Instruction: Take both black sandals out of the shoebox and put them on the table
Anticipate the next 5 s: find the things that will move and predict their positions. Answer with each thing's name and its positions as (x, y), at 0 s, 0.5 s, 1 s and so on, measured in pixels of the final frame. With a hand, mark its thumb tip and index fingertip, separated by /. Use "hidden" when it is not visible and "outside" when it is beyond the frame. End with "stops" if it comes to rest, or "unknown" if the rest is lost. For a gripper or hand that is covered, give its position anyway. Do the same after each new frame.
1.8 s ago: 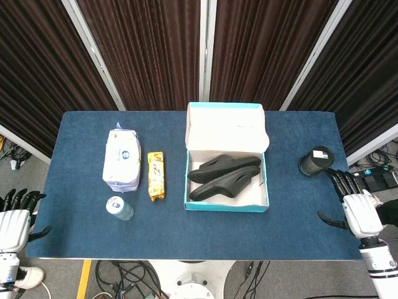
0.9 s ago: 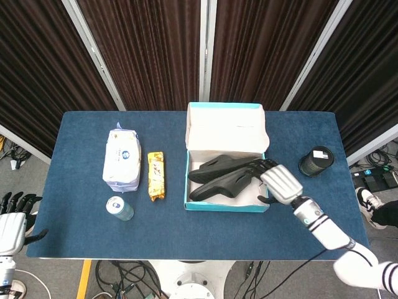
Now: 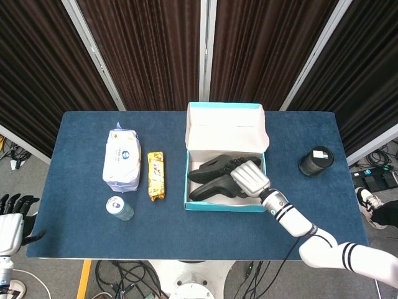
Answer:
black sandal: (225, 184) (226, 186) (227, 188) (230, 189) (233, 182) (228, 175) (220, 214) (226, 237) (235, 249) (229, 248) (221, 232)
right robot hand: (236, 193)/(224, 168) (236, 197)/(223, 174) (236, 199)/(221, 178) (234, 198)/(220, 178) (232, 190)/(221, 170) (231, 185)/(221, 162) (225, 219)/(212, 197) (233, 239)/(219, 217) (243, 251)/(228, 230) (228, 252)/(211, 234) (216, 243)/(185, 212)

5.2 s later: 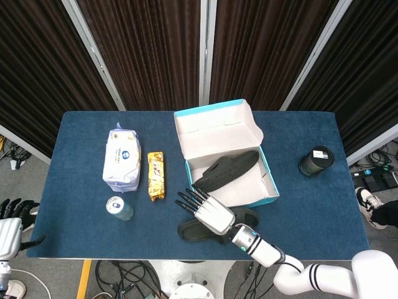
black sandal: (226, 171) (226, 166) (226, 166) (226, 166) (226, 167) (228, 168) (229, 168) (229, 170) (226, 165) (232, 164) (259, 186)
right robot hand: (213, 239)/(175, 201) (209, 234)/(171, 194) (227, 219)/(200, 183) (221, 186)/(201, 158) (218, 184)/(201, 160) (220, 185)/(205, 162) (219, 185)/(203, 162) (219, 186)/(203, 163) (218, 178)/(204, 156) (229, 177)/(217, 153) (258, 196)/(247, 171)

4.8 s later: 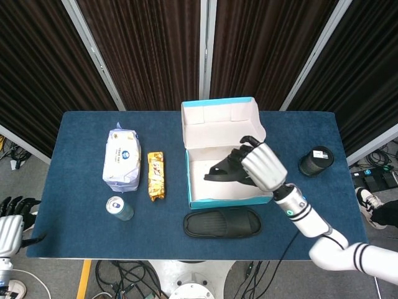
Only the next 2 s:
black sandal: (241, 171) (286, 209) (297, 216) (290, 212) (284, 209)
right robot hand: (241, 182)/(231, 156) (283, 218)/(272, 194) (289, 225)/(279, 204) (303, 216)/(301, 187) (314, 208)/(319, 174)

